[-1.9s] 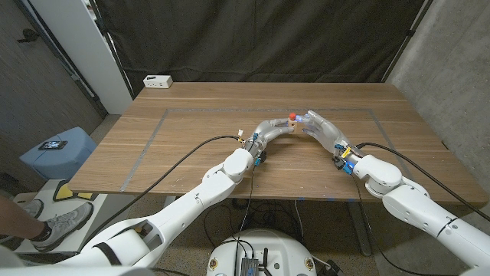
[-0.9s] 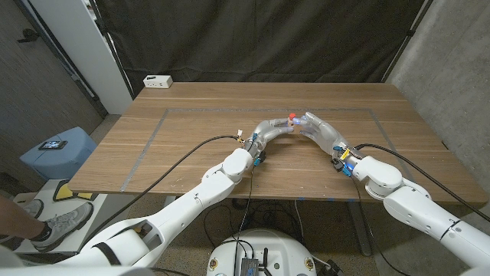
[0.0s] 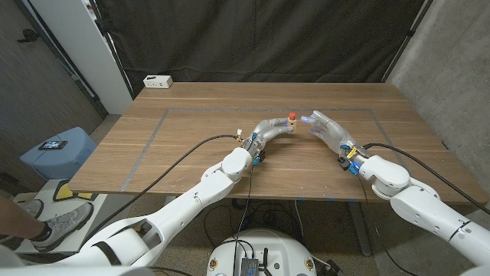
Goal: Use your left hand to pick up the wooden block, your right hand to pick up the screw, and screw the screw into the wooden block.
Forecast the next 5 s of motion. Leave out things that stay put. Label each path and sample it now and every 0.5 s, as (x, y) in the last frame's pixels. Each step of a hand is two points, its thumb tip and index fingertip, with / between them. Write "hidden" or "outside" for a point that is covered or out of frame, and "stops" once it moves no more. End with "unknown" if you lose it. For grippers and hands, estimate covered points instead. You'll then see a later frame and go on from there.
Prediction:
right hand: (315, 111)/(302, 118) (316, 109)/(305, 115) (314, 108)/(302, 113) (310, 107)/(299, 113) (308, 107)/(297, 114) (308, 108)/(296, 114) (307, 108)/(296, 115) (307, 108)/(296, 115) (307, 109)/(295, 116) stops

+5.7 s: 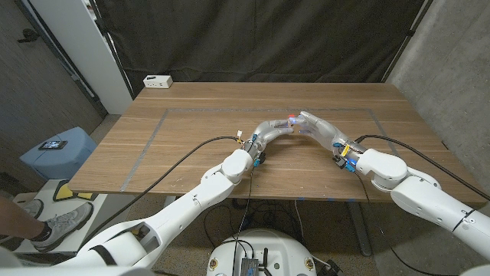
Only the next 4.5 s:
right hand: (302, 112)/(289, 120) (306, 110)/(294, 117) (311, 109)/(299, 115) (310, 109)/(299, 115) (309, 109)/(298, 114) (309, 109)/(297, 115) stops

